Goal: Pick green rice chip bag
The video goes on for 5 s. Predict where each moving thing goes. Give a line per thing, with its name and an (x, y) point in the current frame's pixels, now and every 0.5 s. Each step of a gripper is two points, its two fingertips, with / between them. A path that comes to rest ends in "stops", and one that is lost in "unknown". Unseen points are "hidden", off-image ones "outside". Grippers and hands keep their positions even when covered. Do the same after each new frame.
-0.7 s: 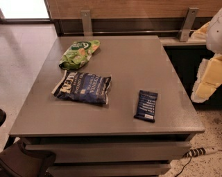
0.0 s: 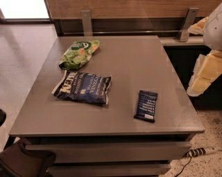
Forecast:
robot gripper: (191, 94)/(188, 30) (179, 80)/(176, 10) (166, 67)/(162, 0) (162, 66)/(158, 0) (154, 60)/(145, 0) (134, 56)/(114, 3) (120, 56)/(97, 9) (106, 60)/(84, 17) (98, 63)/(77, 21) (95, 64)/(74, 23) (93, 65)/(72, 27)

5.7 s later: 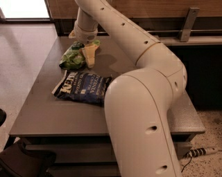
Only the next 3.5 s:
green rice chip bag: (78, 55) (78, 55) (76, 53) (75, 52) (75, 52) (72, 50) (69, 43) (68, 33)
robot gripper: (91, 67)/(69, 36) (88, 67)/(69, 44) (83, 63)/(72, 51) (81, 62)/(73, 52) (80, 61)/(74, 53) (78, 56)/(72, 49) (74, 48)/(69, 40) (74, 39)/(69, 32)

